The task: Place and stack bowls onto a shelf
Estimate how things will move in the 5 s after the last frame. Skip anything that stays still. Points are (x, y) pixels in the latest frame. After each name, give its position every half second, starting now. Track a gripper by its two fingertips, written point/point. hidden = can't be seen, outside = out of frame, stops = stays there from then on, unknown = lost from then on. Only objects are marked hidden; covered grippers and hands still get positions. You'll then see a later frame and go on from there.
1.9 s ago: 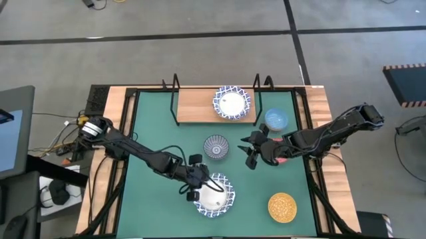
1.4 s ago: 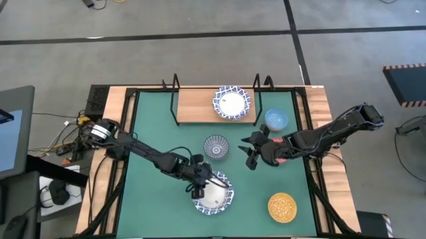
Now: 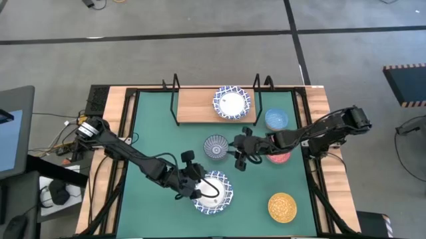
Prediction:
robot's left gripper: (207, 172)/(207, 172) (208, 173)/(208, 173) (208, 173)/(208, 173) (207, 169)/(207, 169) (207, 171)/(207, 171) (207, 170)/(207, 170) (207, 171)/(207, 171) (209, 170)/(209, 172) (208, 177)/(209, 184) (206, 178)/(207, 182) (205, 178)/(205, 178)
robot's right gripper: (227, 152)/(228, 146) (224, 155)/(225, 149) (224, 160)/(225, 153) (224, 160)/(225, 153) (224, 161)/(225, 154) (222, 165)/(222, 158) (220, 167)/(220, 160) (226, 174)/(225, 165) (227, 165)/(227, 156) (230, 162)/(231, 153) (230, 162)/(231, 153)

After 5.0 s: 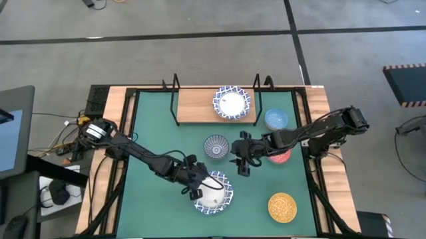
blue-and-white patterned shallow bowl: (213, 193) (213, 190) (214, 186) (220, 187) (222, 182) (220, 179) (217, 173) (219, 169) (218, 169) (218, 167) (218, 164)
robot's left gripper: (205, 178)/(205, 178) (204, 170)/(206, 176) (204, 173)/(204, 174) (211, 171)/(211, 171) (212, 170)/(212, 170) (212, 168)/(212, 168) (209, 161)/(209, 161) stops
robot's right gripper: (230, 162)/(231, 153) (230, 162)/(231, 153) (229, 163)/(231, 155) (223, 171)/(223, 161) (223, 166)/(223, 165) (221, 162)/(221, 162) (221, 156)/(221, 156) (223, 152)/(223, 152) (222, 152)/(222, 152) (221, 151)/(221, 151) (221, 147)/(221, 147)

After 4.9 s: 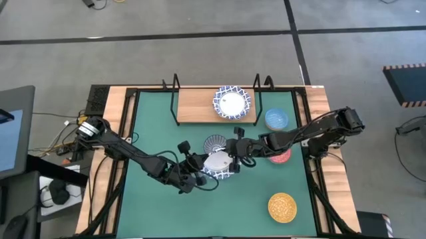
blue-and-white patterned shallow bowl: (218, 164) (218, 165) (214, 169) (224, 135) (234, 102) (236, 98) (231, 105) (229, 107) (228, 107) stops
blue-and-white patterned shallow bowl: (232, 103) (232, 103) (232, 103) (232, 103) (232, 103) (231, 103) (227, 109) stops
robot's left gripper: (205, 157)/(205, 157) (204, 155)/(204, 156) (197, 151)/(200, 156) (190, 136)/(195, 144) (185, 130)/(191, 139) (183, 128)/(189, 137) stops
robot's right gripper: (221, 147)/(221, 147) (220, 150)/(220, 150) (216, 154)/(216, 154) (219, 124)/(219, 124) (239, 84)/(239, 84) (240, 86)/(242, 84) (238, 94)/(242, 89) (236, 97)/(238, 93) (234, 93)/(236, 89) (225, 104)/(226, 99) (234, 115)/(234, 109)

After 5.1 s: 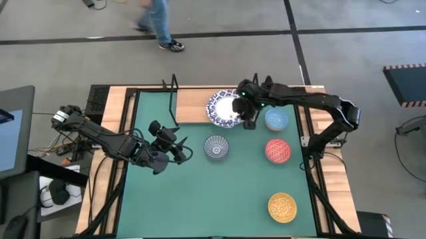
blue-and-white patterned shallow bowl: (226, 108) (226, 108) (222, 105) (223, 104) (233, 100) stops
blue-and-white patterned shallow bowl: (225, 110) (226, 110) (222, 107) (224, 106) (233, 102) stops
robot's left gripper: (181, 128)/(188, 137) (181, 128)/(188, 137) (181, 128)/(188, 137) (188, 128)/(194, 136) (188, 126)/(194, 135) (189, 128)/(195, 136) (195, 135)/(199, 144) (202, 135)/(205, 145) (204, 132)/(206, 143) (206, 125)/(208, 136) (210, 113)/(212, 123)
robot's right gripper: (236, 118)/(236, 112) (237, 122)/(237, 118) (226, 110)/(226, 107) (222, 113)/(223, 110) (234, 106)/(235, 103) (236, 107)/(237, 104) (238, 134)/(239, 130) (230, 149)/(231, 145) (226, 154)/(227, 151) (227, 152)/(232, 146) (231, 150)/(236, 145)

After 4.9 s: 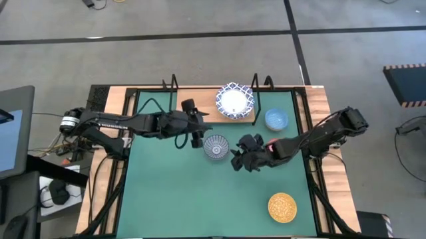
gray striped bowl: (216, 147) (216, 147) (216, 147) (218, 149) (225, 148) (229, 143) (229, 138) (227, 138) (223, 134) (208, 117) (204, 96)
robot's left gripper: (209, 114)/(212, 125) (206, 102)/(210, 112) (192, 92)/(197, 101) (194, 85)/(199, 94) (208, 110)/(208, 120) (226, 131)/(225, 140) (226, 124)/(227, 131) (225, 128)/(225, 129) (225, 121)/(225, 123) (204, 111)/(205, 115) (197, 107)/(199, 110)
robot's right gripper: (231, 150)/(237, 145) (224, 152)/(230, 147) (225, 146)/(231, 143) (227, 144)/(228, 143) (235, 138)/(236, 138) (239, 132)/(240, 131) (235, 130)/(236, 129) (232, 129)/(233, 129) (232, 124)/(232, 123) (213, 105)/(213, 104) (210, 86)/(211, 85)

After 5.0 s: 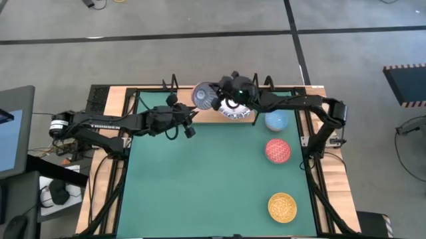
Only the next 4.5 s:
robot's left gripper: (197, 107)/(199, 110) (196, 106)/(198, 110) (196, 107)/(198, 111) (196, 108)/(198, 111) (196, 112)/(197, 116) (199, 110)/(201, 114) (201, 110)/(202, 114) (200, 111)/(202, 115) (200, 112)/(201, 116) (194, 119)/(196, 122)
robot's right gripper: (210, 86)/(211, 85) (203, 90)/(204, 89) (202, 94)/(203, 93) (203, 93)/(206, 90) (233, 105)/(236, 100) (273, 105)/(279, 102) (288, 118)/(292, 118) (284, 120)/(290, 119) (282, 126)/(288, 125) (280, 131)/(285, 129)

